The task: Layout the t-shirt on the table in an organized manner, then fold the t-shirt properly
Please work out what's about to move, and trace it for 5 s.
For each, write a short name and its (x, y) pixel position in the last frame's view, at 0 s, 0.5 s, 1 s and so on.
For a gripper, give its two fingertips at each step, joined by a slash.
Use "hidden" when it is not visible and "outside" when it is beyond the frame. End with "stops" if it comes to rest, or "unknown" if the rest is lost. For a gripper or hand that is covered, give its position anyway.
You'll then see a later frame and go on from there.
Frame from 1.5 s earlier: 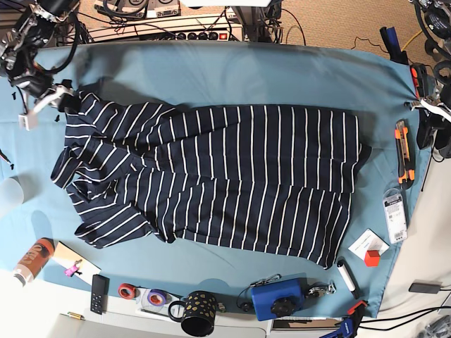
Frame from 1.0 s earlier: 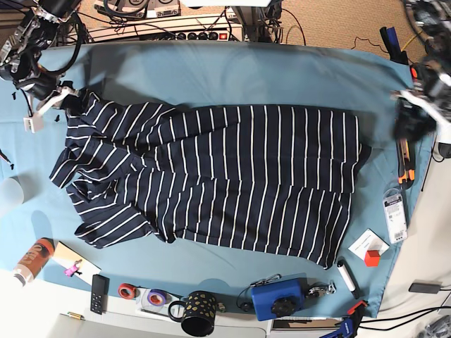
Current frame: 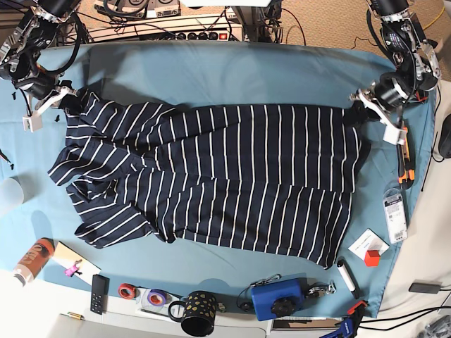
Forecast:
navy white-striped t-shirt: (211, 176) (211, 173) (210, 169) (210, 162) (210, 150) (210, 142) stops
robot's left gripper: (350, 127)/(349, 127) (360, 127)/(359, 127) (352, 117)/(351, 117) (359, 95)/(358, 95) (362, 86)/(361, 86) (368, 80)/(367, 80) (375, 74)/(365, 71) (385, 122)/(374, 119) (406, 143)/(394, 140) stops
robot's right gripper: (82, 106)/(81, 105) (50, 116)/(49, 116) (39, 112)/(38, 112) (36, 97)/(35, 97) (42, 63)/(42, 62) (43, 61)/(43, 61) (45, 68)/(38, 67) outside (50, 163)/(40, 164) (75, 143)/(68, 143) (53, 135)/(53, 135)

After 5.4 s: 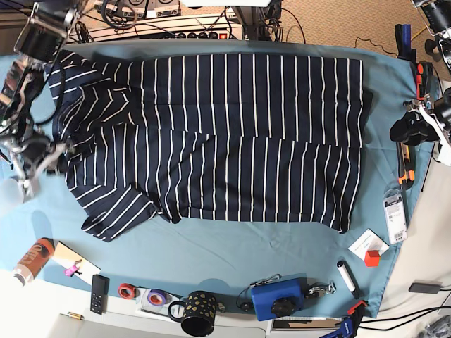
navy white-striped t-shirt: (210, 141) (210, 141) (210, 141) (210, 141) (210, 141) (210, 141) (210, 141) (210, 141) (210, 139) (209, 135) (208, 131)
robot's left gripper: (407, 145)/(395, 142) (407, 149)/(396, 146) (407, 149)/(395, 146) (407, 150)/(395, 146) (407, 151)/(396, 148) (377, 195)/(363, 190) (356, 237)/(342, 235) (340, 225)/(328, 226) (328, 235)/(326, 235) (345, 228)/(343, 228) (362, 203)/(361, 203)
robot's right gripper: (69, 166)/(59, 167) (83, 209)/(73, 207) (115, 215)/(105, 213) (113, 213)/(113, 213) (102, 230)/(101, 230) (99, 218)/(98, 218) (99, 216)/(98, 216) (100, 212)/(98, 212) (91, 222)/(90, 221) (56, 219)/(55, 218) (59, 197)/(58, 197)

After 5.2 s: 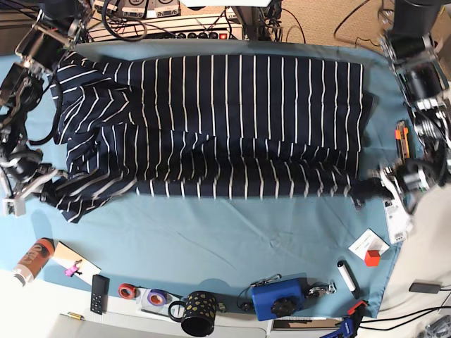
navy white-striped t-shirt: (207, 129) (206, 121) (206, 113) (205, 110) (205, 107) stops
robot's left gripper: (359, 199)/(357, 199) (344, 154)/(342, 153) (349, 147)/(348, 147) (351, 136)/(350, 135) (350, 117)/(349, 117) (358, 106)/(347, 101) (388, 133)/(371, 125) (344, 120)/(331, 114) (366, 105)/(353, 101) (388, 120)/(366, 117) (376, 116)/(357, 116)
robot's right gripper: (56, 195)/(55, 195) (47, 159)/(46, 159) (46, 121)/(45, 121) (45, 88)/(44, 88) (46, 78)/(46, 78) (62, 64)/(58, 64) (73, 66)/(64, 67) (70, 80)/(62, 82) (66, 82)/(58, 84) (63, 94)/(55, 96) (63, 94)/(55, 96)

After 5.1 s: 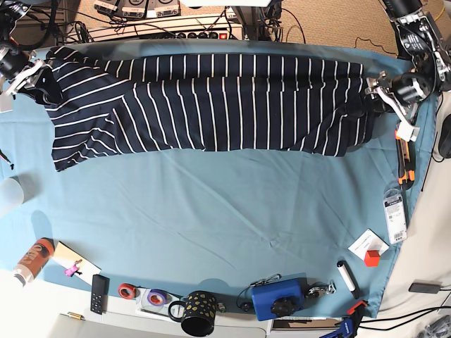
navy white-striped t-shirt: (206, 105) (208, 105) (226, 106) (258, 111) (230, 109) (217, 108) (217, 109) stops
robot's left gripper: (369, 115)/(352, 114) (338, 106)/(324, 104) (369, 123)/(367, 123) (395, 133)/(393, 133) (306, 124)/(304, 122) (250, 134)/(247, 132) (228, 149)/(206, 136) (262, 170)/(237, 159) (235, 118)/(218, 101) (239, 117)/(229, 96) (231, 113)/(222, 92)
robot's right gripper: (63, 94)/(55, 96) (63, 94)/(55, 96) (63, 94)/(55, 96) (58, 118)/(49, 119) (58, 121)/(49, 123) (58, 121)/(49, 123) (58, 121)/(49, 123) (56, 117)/(47, 119) stops

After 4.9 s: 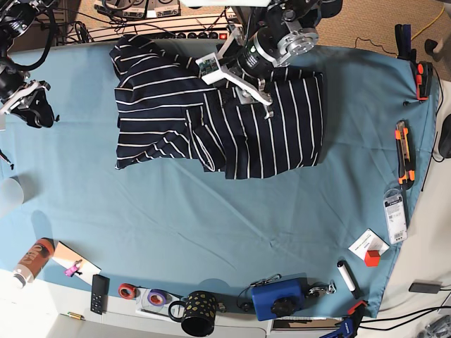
navy white-striped t-shirt: (217, 111) (217, 112) (218, 112) (219, 109) (216, 102) stops
robot's left gripper: (225, 109)/(216, 87) (244, 124)/(233, 106) (235, 118)/(234, 116) (249, 119)/(248, 118) (234, 77)/(233, 76) (231, 90)/(215, 69) (248, 136)/(246, 135) (214, 148)/(212, 147) (223, 136)/(222, 134) stops
robot's right gripper: (55, 118)/(46, 119) (55, 118)/(46, 119) (55, 118)/(45, 119) (55, 118)/(45, 119) (55, 118)/(45, 119) (54, 120)/(45, 121) (54, 120)/(45, 121) (54, 121)/(45, 123) (55, 105)/(40, 108) (128, 100)/(120, 103) (158, 93)/(149, 96)

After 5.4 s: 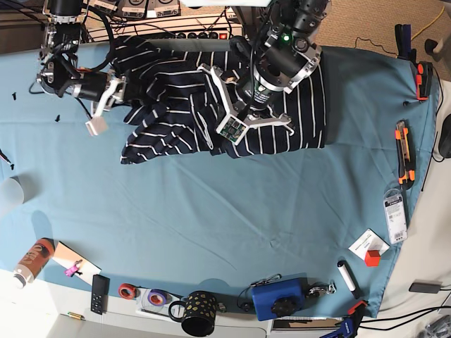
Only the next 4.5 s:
navy white-striped t-shirt: (218, 102) (220, 117) (153, 136) (145, 138) (156, 136) (163, 135) stops
robot's left gripper: (221, 135)/(220, 134) (217, 134)/(216, 133) (217, 134)/(216, 133) (225, 132)/(223, 130) (234, 135)/(232, 134) (263, 140)/(261, 140) (286, 149)/(284, 149) (256, 146)/(254, 145) (178, 135)/(164, 124) (192, 124)/(180, 115)
robot's right gripper: (165, 87)/(156, 91) (172, 102)/(170, 104) (81, 161)/(78, 162) (73, 160)/(69, 161) (137, 160)/(133, 163) (160, 133)/(157, 137) (197, 99)/(193, 107) (126, 194)/(117, 199) (64, 174)/(57, 175) (52, 175)/(45, 175)

